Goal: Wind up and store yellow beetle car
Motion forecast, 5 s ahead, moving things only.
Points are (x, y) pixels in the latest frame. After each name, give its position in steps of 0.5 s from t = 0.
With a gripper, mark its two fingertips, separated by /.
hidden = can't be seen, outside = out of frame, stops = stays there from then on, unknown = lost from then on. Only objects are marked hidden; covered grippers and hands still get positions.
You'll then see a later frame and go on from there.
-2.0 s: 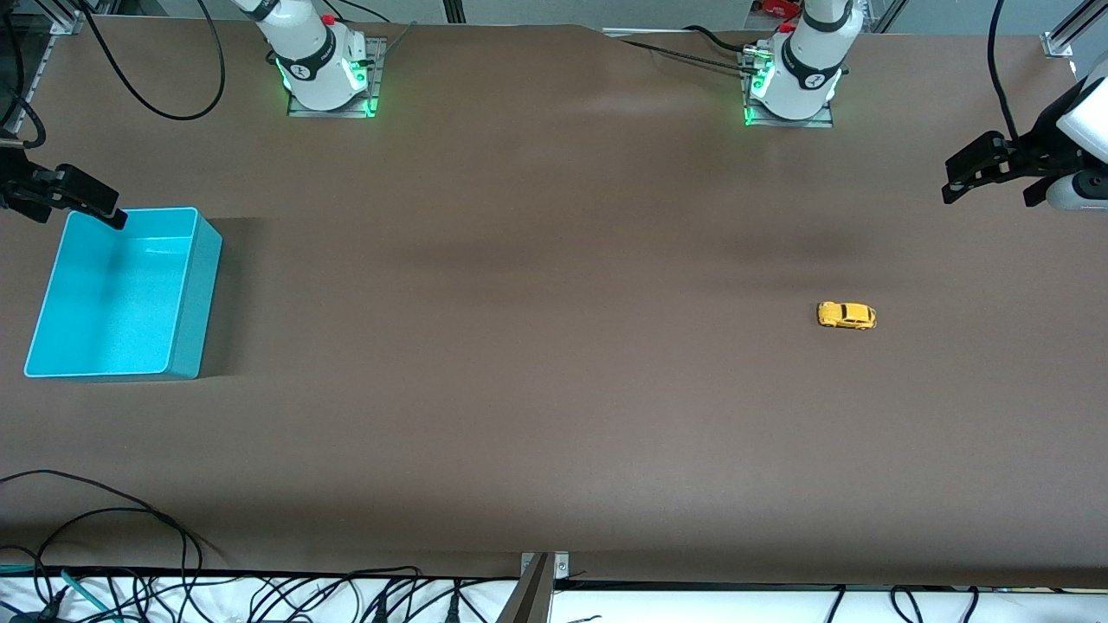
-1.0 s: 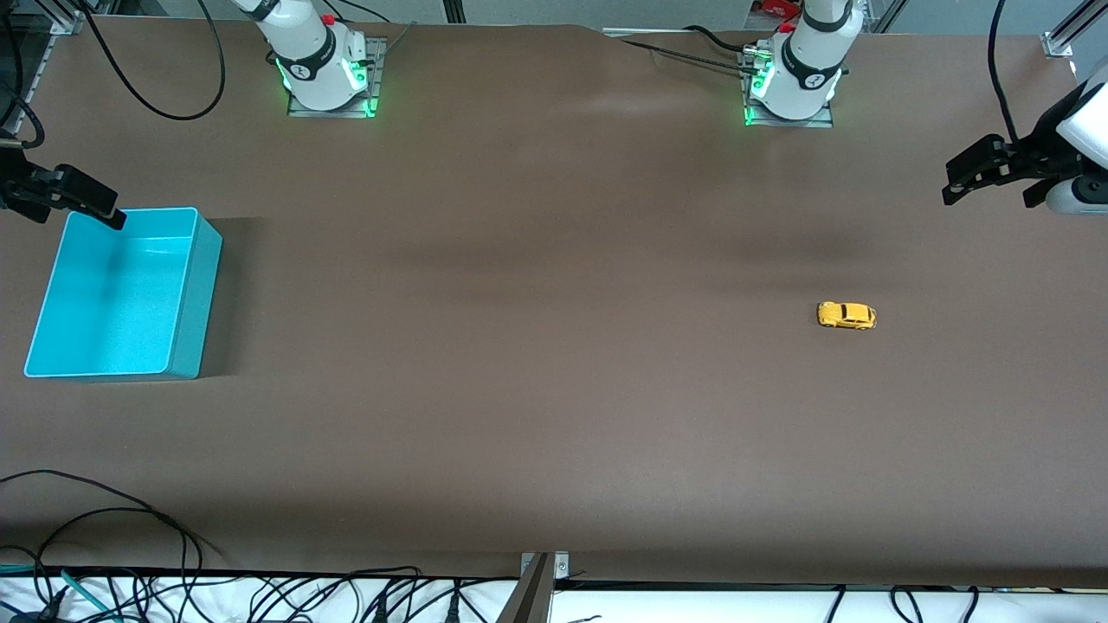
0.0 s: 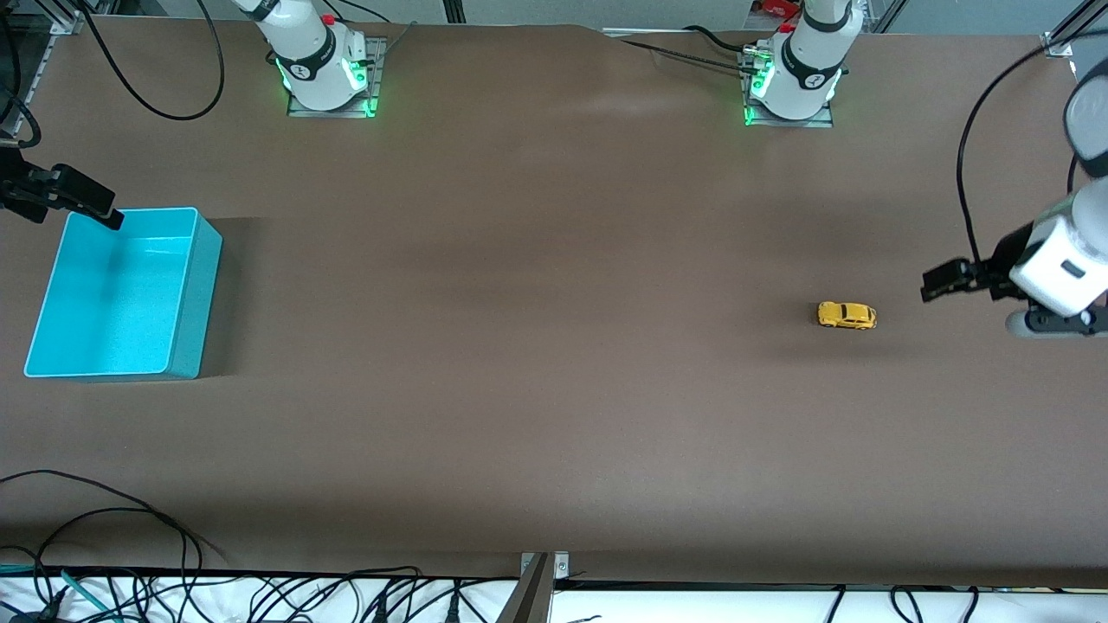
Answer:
robot's left gripper: (926, 291)/(989, 290) (904, 333)/(959, 330) (866, 316)/(916, 322) (838, 290)/(876, 323) (839, 275)/(861, 317) (856, 285)/(868, 327) (848, 291)/(857, 333) (847, 294)/(855, 331) (847, 304)/(850, 324) (848, 304)/(851, 324) (860, 304)/(863, 323)

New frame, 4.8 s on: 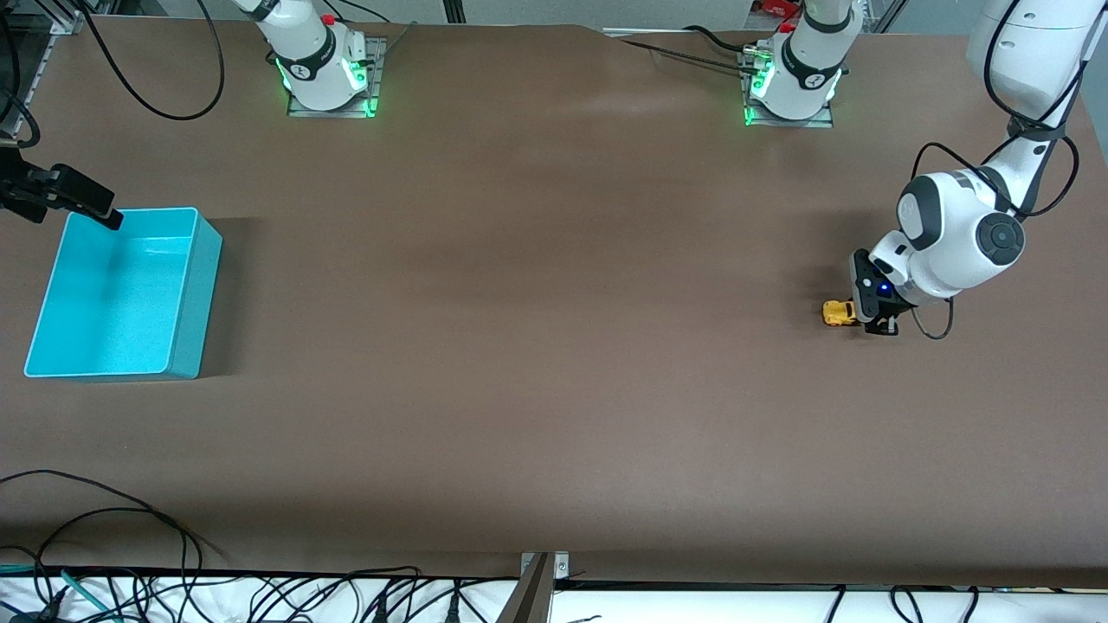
yellow toy beetle car: (852, 313) (873, 311) (893, 310) (909, 308) (919, 306) (872, 309) (731, 318) (540, 334) (376, 351) (281, 362) (260, 365)
robot's left gripper: (854, 304)/(857, 324) (869, 303)/(873, 323) (896, 302)/(899, 322) (919, 298)/(922, 318) (924, 296)/(928, 318) (919, 282)/(925, 323) (921, 284)/(927, 325) (926, 285)/(932, 327) (937, 289)/(942, 333) (968, 289)/(975, 337) (995, 264)/(1017, 316)

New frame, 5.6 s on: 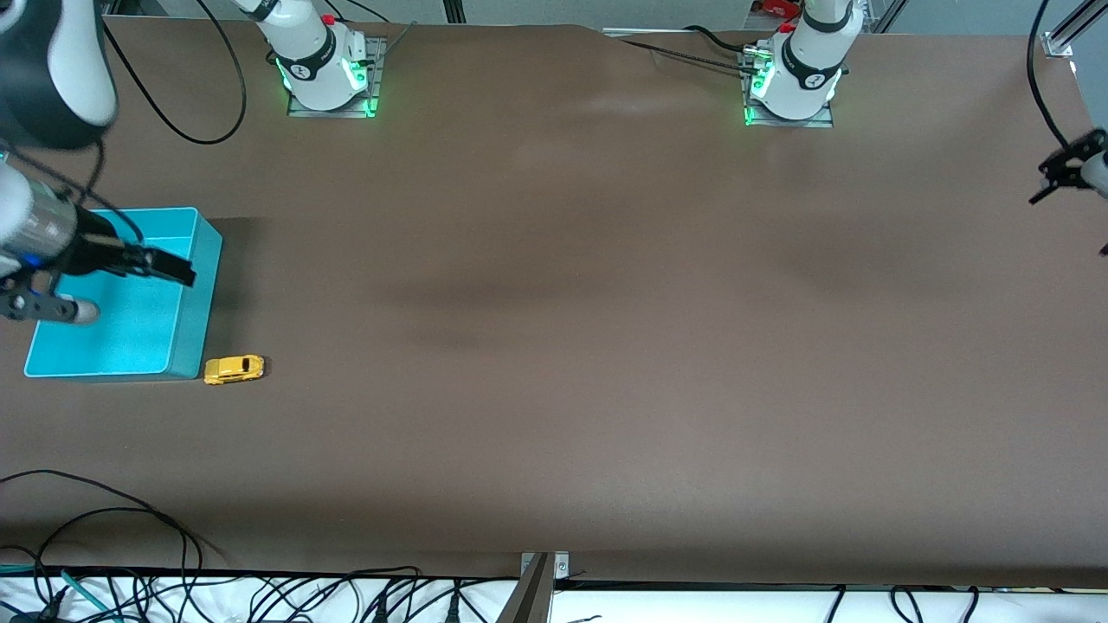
yellow toy beetle car: (234, 369) (234, 369) (234, 369) (234, 369) (235, 366) (235, 362) (226, 360) (159, 329) (129, 299) (132, 292) (139, 289)
robot's left gripper: (1037, 202)/(1102, 248) (1031, 152)/outside (981, 152)/(1056, 159) (969, 191)/(1040, 195) (960, 190)/(1031, 194) (961, 191)/(1031, 195) (1008, 192)/(1077, 190) stops
robot's right gripper: (129, 270)/(189, 279) (178, 295)/(216, 331) (195, 323)/(208, 369) (212, 338)/(216, 384) (222, 339)/(226, 382) (228, 351)/(230, 371) (218, 354)/(221, 376) (151, 322)/(151, 346) (123, 282)/(122, 304) (137, 277)/(135, 297) (123, 265)/(118, 310)

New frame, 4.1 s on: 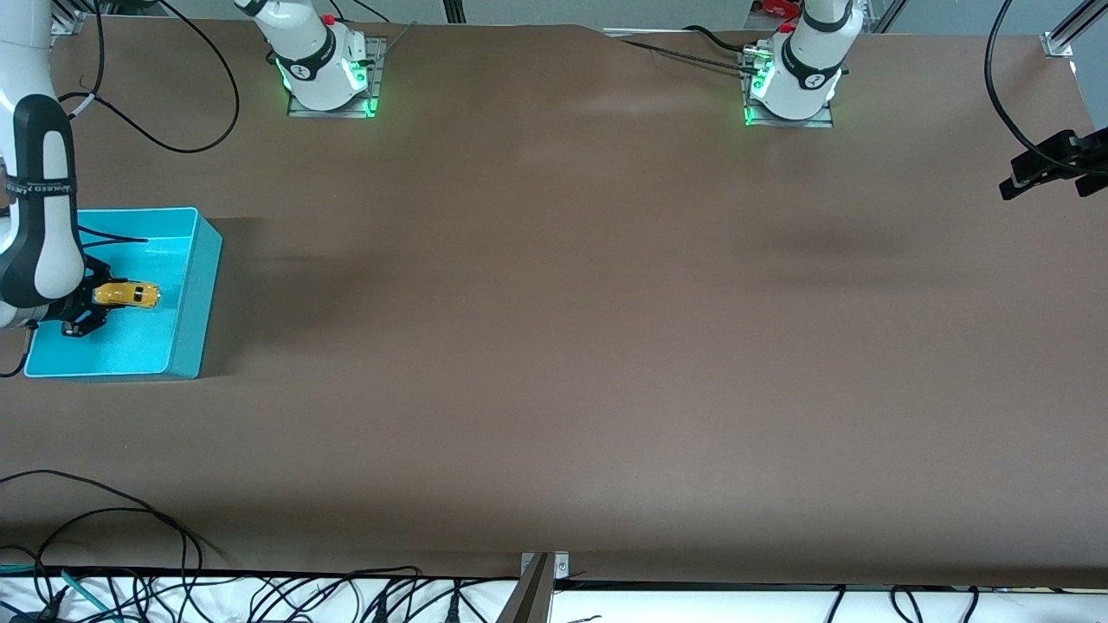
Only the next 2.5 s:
yellow toy beetle car: (126, 294) (133, 291) (140, 288) stops
robot's right gripper: (123, 282)/(122, 303) (142, 274)/(139, 299) (113, 259)/(110, 305) (66, 249)/(81, 302) (41, 245)/(89, 279) (91, 227)/(155, 231)

